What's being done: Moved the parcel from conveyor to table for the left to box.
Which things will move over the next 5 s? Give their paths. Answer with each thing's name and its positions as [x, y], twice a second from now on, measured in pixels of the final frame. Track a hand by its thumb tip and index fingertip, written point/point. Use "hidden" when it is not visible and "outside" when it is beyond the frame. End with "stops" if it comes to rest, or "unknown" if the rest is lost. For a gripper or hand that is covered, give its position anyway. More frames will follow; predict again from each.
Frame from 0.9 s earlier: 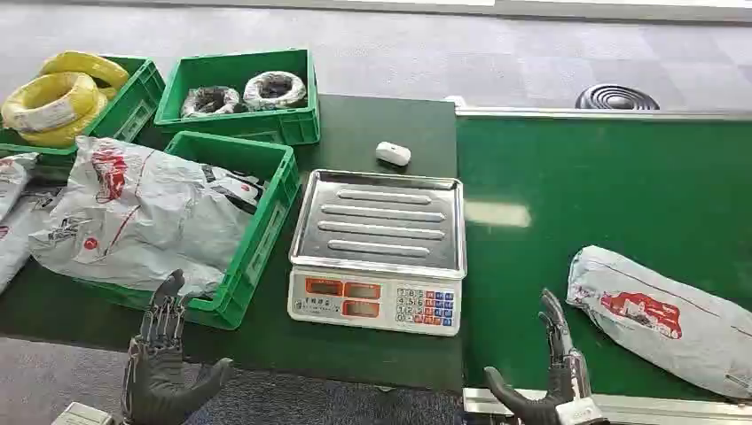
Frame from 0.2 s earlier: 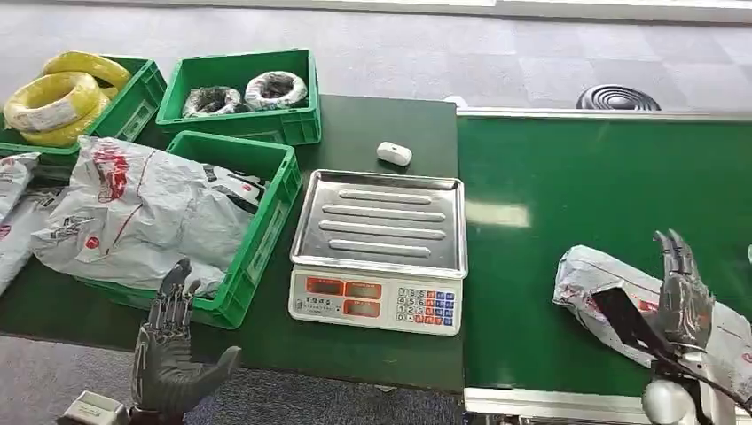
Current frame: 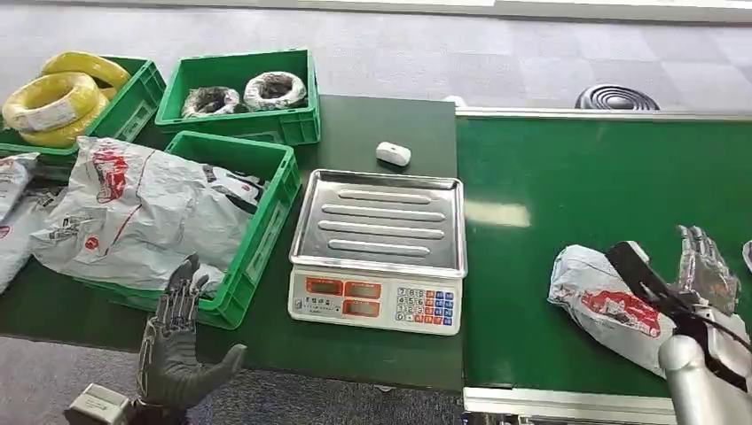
white parcel bag with red car print: [649, 318] [640, 315] [638, 281] [648, 201] [612, 146] [394, 196] [363, 220] [367, 223] [367, 223] [368, 222] [373, 220]
white parcel bag with red stripe: [748, 257] [746, 263] [745, 267] hidden hidden [738, 283] [733, 285] [728, 285] [724, 285] [719, 285] [714, 285]
left robot hand: [242, 346]/[194, 256] [256, 335]/[213, 245] [262, 329]/[220, 239] [255, 328]/[209, 240] [247, 323]/[196, 236] [228, 301]/[179, 215] [225, 297]/[176, 216] [254, 276]/[204, 194] [315, 244]/[291, 174] [358, 223]/[350, 172] [363, 223]/[350, 190]
right robot hand: [640, 282]/[683, 229] [640, 292]/[671, 261] [648, 275]/[674, 255] [667, 217]/[699, 195] [639, 173]/[671, 146] [428, 187]/[430, 145] [376, 211]/[378, 150] [377, 180]/[400, 111] [466, 218]/[532, 151] [522, 262]/[613, 195] [496, 283]/[577, 213]

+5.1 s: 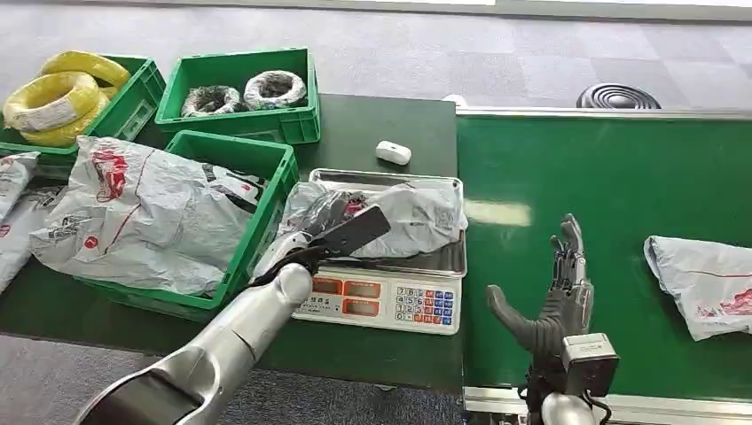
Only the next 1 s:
white parcel bag with red car print: [374, 220] [247, 116] [200, 204]
left robot hand: [364, 223]/[350, 194] [223, 143]/[200, 110] [196, 218]/[177, 190]
right robot hand: [491, 288]/[570, 216] [522, 317]/[607, 255] [538, 323]/[625, 267]

